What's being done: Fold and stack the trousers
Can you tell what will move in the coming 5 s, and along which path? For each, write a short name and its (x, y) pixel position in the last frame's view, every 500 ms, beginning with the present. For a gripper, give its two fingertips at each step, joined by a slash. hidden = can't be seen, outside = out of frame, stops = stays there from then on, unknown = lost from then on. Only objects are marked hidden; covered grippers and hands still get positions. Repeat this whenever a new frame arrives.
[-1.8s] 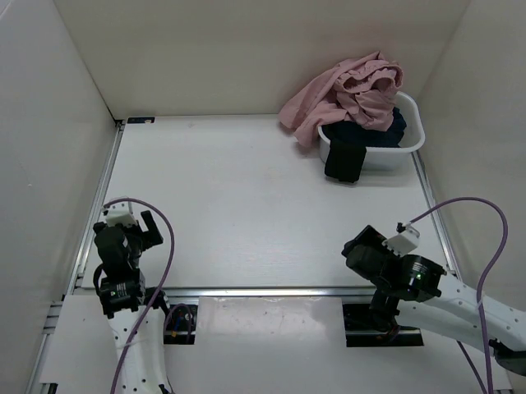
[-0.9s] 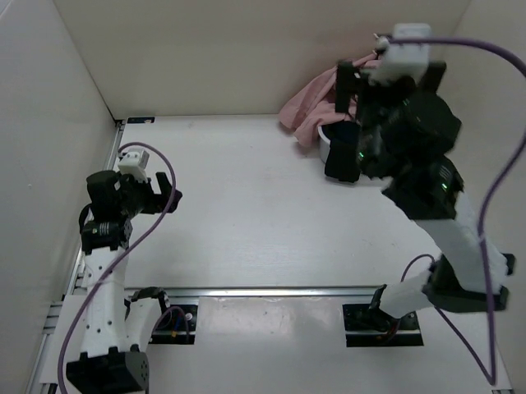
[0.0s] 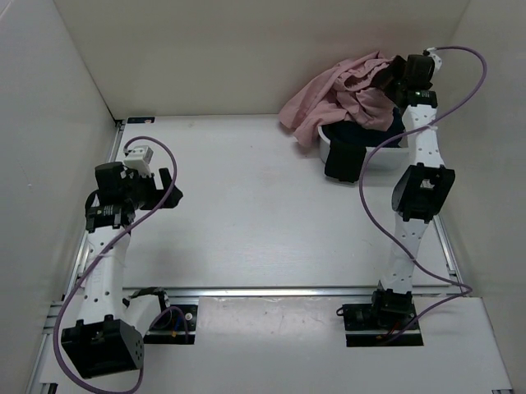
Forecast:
pink trousers: (345, 95) (344, 94) (239, 109) (225, 204) (227, 232) (228, 231) (239, 223) (250, 223) (269, 233) (273, 235) (264, 223)
robot's left gripper: (157, 194)/(181, 193) (151, 194)/(176, 192) (138, 188)/(166, 186) (118, 173)/(150, 169) (135, 213)/(163, 208) (114, 236)/(139, 226) (130, 234)/(130, 234) (105, 186)/(122, 180) (114, 231)/(136, 222) (146, 222)/(162, 216) (104, 211)/(104, 211)
robot's right gripper: (379, 82)/(399, 97) (373, 78)/(373, 78) (235, 63)/(235, 63) (301, 155)/(301, 155) (310, 200)/(338, 203) (287, 206)/(304, 203) (315, 167)/(315, 167) (370, 150)/(370, 150) (390, 174)/(390, 174) (380, 180)/(380, 180) (408, 172)/(408, 172)

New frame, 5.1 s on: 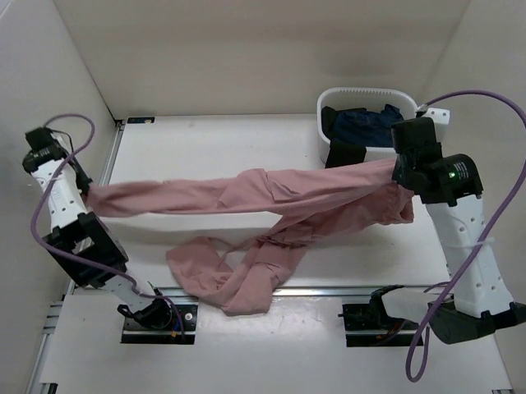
pink trousers: (262, 219) (265, 210) (264, 209) (263, 209) (264, 209) (253, 203) (253, 201) (255, 207) stops
robot's left gripper: (86, 194)/(86, 194) (94, 194)/(94, 194) (98, 168)/(118, 162) (161, 226)/(188, 227) (172, 270)/(196, 278) (161, 236)/(162, 236) (105, 210)/(106, 209) (108, 199)/(134, 194) (112, 227)/(132, 212) (117, 213)/(134, 199) (108, 213)/(128, 199)
robot's right gripper: (412, 172)/(412, 172) (400, 163)/(400, 163) (379, 138)/(407, 146) (383, 197)/(412, 212) (372, 195)/(392, 214) (379, 217)/(379, 217) (401, 220)/(401, 220) (394, 230)/(394, 230) (392, 227)/(392, 227) (392, 230)/(392, 230) (395, 237)/(395, 237)

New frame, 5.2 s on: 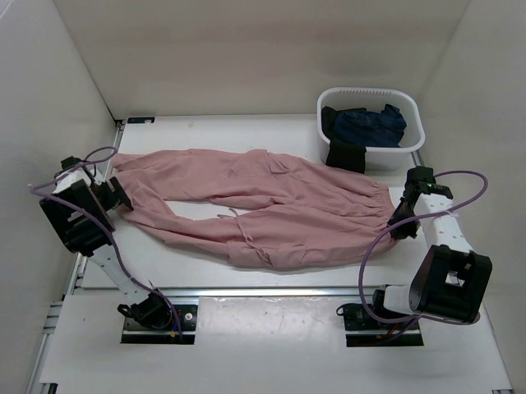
pink trousers: (256, 209) (253, 209) (249, 208) (246, 205) (246, 205) (243, 206) (237, 211) (240, 222) (240, 223) (240, 227) (238, 236)
robot's left gripper: (113, 221)/(132, 208) (118, 214)/(118, 214) (110, 170)/(112, 169) (105, 197)/(130, 187) (114, 235)/(137, 221) (122, 236)/(122, 236) (103, 267)/(103, 267) (79, 235)/(104, 218) (117, 191)/(141, 185) (116, 211)/(129, 207) (99, 179)/(123, 170)
robot's right gripper: (395, 238)/(395, 238) (396, 237)/(396, 237) (397, 233)/(397, 233) (391, 228)/(391, 228) (390, 229)/(390, 229) (390, 227)/(390, 227) (394, 248)/(394, 248) (408, 218)/(428, 244) (381, 194)/(400, 214) (386, 218)/(386, 218) (396, 193)/(407, 205)

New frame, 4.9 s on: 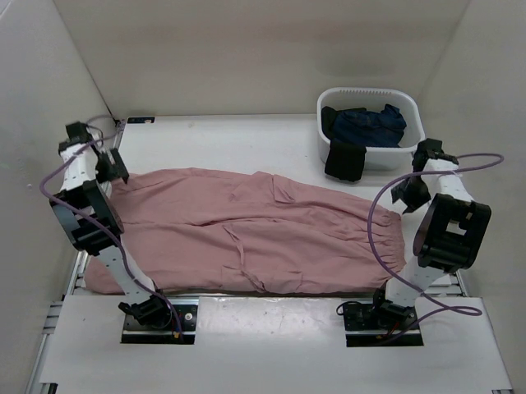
pink trousers: (238, 236) (238, 236) (236, 236) (232, 236) (229, 238) (229, 238) (229, 238) (229, 238) (229, 238) (229, 238) (230, 245)
robot's left gripper: (101, 193)/(125, 183) (115, 184)/(136, 176) (126, 185)/(126, 185) (72, 178)/(72, 178) (110, 205)/(110, 205) (108, 204)/(108, 204) (108, 203)/(108, 203) (109, 204)/(109, 204) (109, 205)/(109, 205) (109, 206)/(109, 206) (80, 182)/(80, 182)
robot's right gripper: (396, 203)/(405, 212) (378, 198)/(392, 212) (385, 205)/(385, 205) (416, 199)/(417, 200) (343, 173)/(353, 183) (335, 172)/(345, 184) (341, 174)/(352, 187) (335, 191)/(344, 204) (341, 186)/(350, 200) (347, 194)/(347, 194) (381, 186)/(381, 186)

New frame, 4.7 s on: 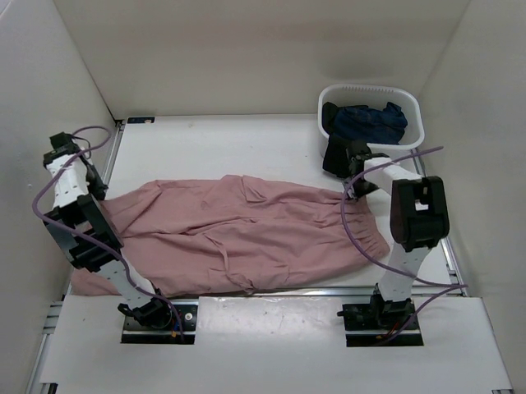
pink trousers: (228, 238) (231, 250) (233, 257) (234, 259) (238, 261) (239, 261) (242, 255) (250, 226) (246, 225) stops
robot's left gripper: (101, 203)/(101, 203) (83, 199)/(83, 199) (88, 256)/(89, 256) (79, 261)/(79, 261) (66, 280)/(83, 258) (103, 285)/(119, 266) (126, 267)/(134, 263) (118, 223)/(135, 217) (102, 245)/(122, 233) (119, 248)/(119, 248) (111, 234)/(111, 234)
robot's right gripper: (352, 197)/(352, 197) (394, 201)/(394, 201) (384, 264)/(384, 264) (396, 266)/(396, 266) (396, 239)/(412, 260) (352, 249)/(366, 255) (351, 267)/(363, 276) (360, 211)/(374, 222) (380, 217)/(400, 232) (378, 226)/(395, 242) (385, 232)/(385, 232)

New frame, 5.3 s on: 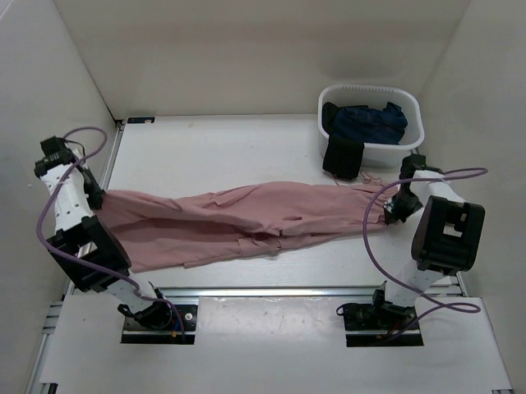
pink trousers: (237, 223) (247, 219) (257, 227) stops
robot's left gripper: (100, 207)/(100, 207) (101, 196)/(101, 196) (119, 264)/(119, 264) (106, 280)/(125, 269) (82, 245)/(106, 233) (118, 283)/(140, 272) (130, 272)/(130, 272) (116, 259)/(121, 256) (119, 281)/(142, 268) (116, 275)/(139, 262) (130, 265)/(130, 265)
robot's right gripper: (389, 224)/(389, 224) (403, 172)/(403, 172) (407, 213)/(407, 213) (406, 206)/(419, 221) (336, 181)/(357, 183) (257, 241)/(272, 224) (260, 240)/(268, 229) (264, 221)/(264, 221) (263, 228)/(263, 228) stops

